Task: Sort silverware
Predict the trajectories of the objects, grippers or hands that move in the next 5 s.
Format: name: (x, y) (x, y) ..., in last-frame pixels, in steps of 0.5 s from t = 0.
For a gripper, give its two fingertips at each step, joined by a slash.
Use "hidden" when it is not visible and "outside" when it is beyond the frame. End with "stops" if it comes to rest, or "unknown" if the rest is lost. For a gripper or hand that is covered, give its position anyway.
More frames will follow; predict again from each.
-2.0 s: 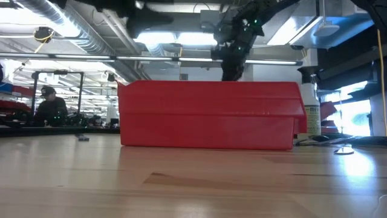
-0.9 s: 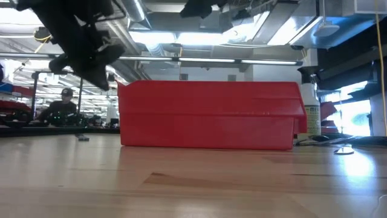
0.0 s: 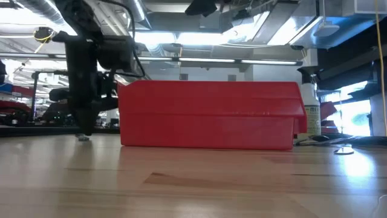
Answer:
silver table knife: (82, 137) (78, 138) (78, 138) (78, 138) (78, 138) (78, 138) (76, 139) (59, 144) (37, 150) (34, 153) (40, 154)
left gripper: (88, 136)/(90, 132) (85, 133)/(89, 130) (79, 133)/(82, 130) (79, 133)/(82, 132) (79, 135)/(81, 133) (78, 136)/(80, 135) (76, 138)/(79, 137) (73, 129)/(76, 127) (69, 118)/(73, 114) outside outside
right gripper: (186, 13)/(204, 16) (193, 20)/(209, 20) (193, 20)/(209, 20) (191, 19)/(208, 19) (191, 19)/(208, 19) (192, 19)/(208, 19) (193, 20)/(209, 20) (195, 21)/(212, 22) (197, 23)/(215, 24) outside outside

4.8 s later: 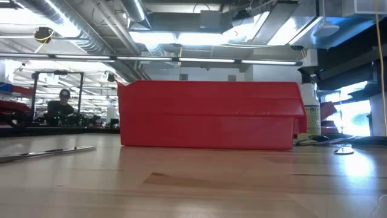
silver table knife: (40, 154) (40, 154) (40, 154) (41, 157) (44, 164) (46, 170) (34, 168) (31, 167) (31, 167) (59, 167) (86, 168)
right gripper: outside outside (164, 134)/(44, 115) (141, 142)/(46, 125) (102, 154)/(49, 143) (63, 166)/(53, 160) (52, 124)/(29, 115) (36, 116)/(5, 93) (39, 144)/(16, 129) (84, 161)/(69, 155) (116, 155)/(102, 153)

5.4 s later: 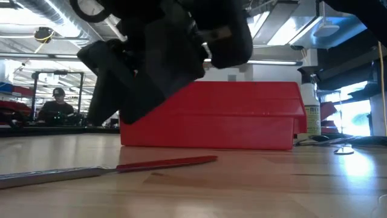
silver table knife: (104, 170) (104, 170) (104, 170) (104, 170) (104, 170) (104, 170) (104, 170) (102, 170) (102, 168) (106, 166) (111, 163)
left gripper: outside outside outside outside outside outside outside outside (3, 176)/(14, 160) (11, 173)/(28, 158) (20, 171)/(42, 155)
right gripper: (126, 122)/(93, 124) (164, 110)/(151, 111) (192, 93)/(179, 92) (220, 77)/(208, 73) (231, 80)/(219, 75) (215, 115)/(206, 109) (200, 149)/(192, 142) (190, 163)/(182, 156) (185, 163)/(178, 156) (183, 162)/(177, 155) (181, 160)/(175, 154)

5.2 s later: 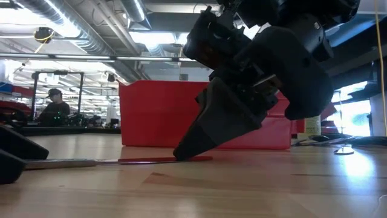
silver table knife: (112, 162) (112, 162) (112, 162) (113, 163) (114, 164) (114, 164) (115, 167) (154, 130) (192, 94) (230, 59) hidden
left gripper: (23, 170)/(47, 154) (24, 169)/(48, 154) (33, 165)/(48, 155) (38, 163)/(47, 156) (39, 162)/(46, 156) (39, 162)/(46, 156) (42, 166)/(48, 157) (99, 130)/(103, 121) (166, 95)/(170, 87) (236, 60)/(240, 54) (210, 33)/(214, 30)
right gripper: (181, 160)/(175, 154) (181, 160)/(175, 154) (181, 160)/(175, 154) (183, 161)/(177, 155) (188, 156)/(182, 151) (171, 123)/(166, 118) (167, 34)/(161, 27) (185, 14)/(181, 8) (224, 12)/(223, 9) (267, 15)/(271, 13) (266, 11)/(270, 10)

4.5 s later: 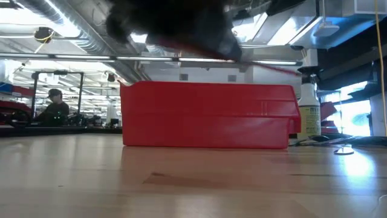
silver table knife: (230, 59) hidden (214, 19) (218, 29) (224, 42) (225, 50) (220, 61) (218, 52) (224, 48) (220, 59) (197, 86)
left gripper: (236, 60)/(240, 54) (210, 33)/(214, 30) (201, 14)/(205, 11) (205, 23)/(208, 20) (211, 39)/(214, 36) (212, 50)/(216, 48) (207, 62)/(210, 59) (207, 51)/(210, 49) (210, 46)/(214, 43) (205, 55)/(210, 50) (187, 84)/(191, 80)
right gripper: (267, 15)/(271, 13) (266, 11)/(270, 10) (266, 10)/(269, 9) (263, 22)/(267, 22) (261, 38)/(265, 37) (260, 45)/(264, 45) (259, 47)/(263, 47) (259, 40)/(263, 39) (276, 34)/(279, 33) (312, 34)/(316, 34) (320, 38)/(325, 37)

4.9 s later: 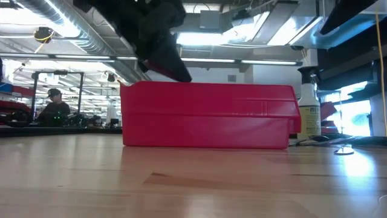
silver table knife: (334, 142) (334, 142) (334, 142) (334, 142) (334, 142) (334, 142) (334, 142) (336, 142) (343, 139) (334, 94) (285, 61)
left gripper: (187, 84)/(191, 80) (186, 84)/(190, 79) (207, 50)/(212, 46) (216, 30)/(222, 24) (216, 31)/(222, 24) (214, 35)/(220, 29) (212, 39)/(219, 33) (210, 43)/(217, 36) (209, 45)/(216, 38) (208, 47)/(215, 41) (189, 24)/(199, 19)
right gripper: (320, 33)/(325, 33) (319, 56)/(324, 54) (331, 74)/(357, 70) (323, 103)/(344, 105) (334, 134)/(354, 136) (339, 139)/(361, 141) (343, 142)/(362, 144) (346, 143)/(355, 145) (347, 135)/(352, 136) (337, 94)/(343, 95) (287, 70)/(293, 68)

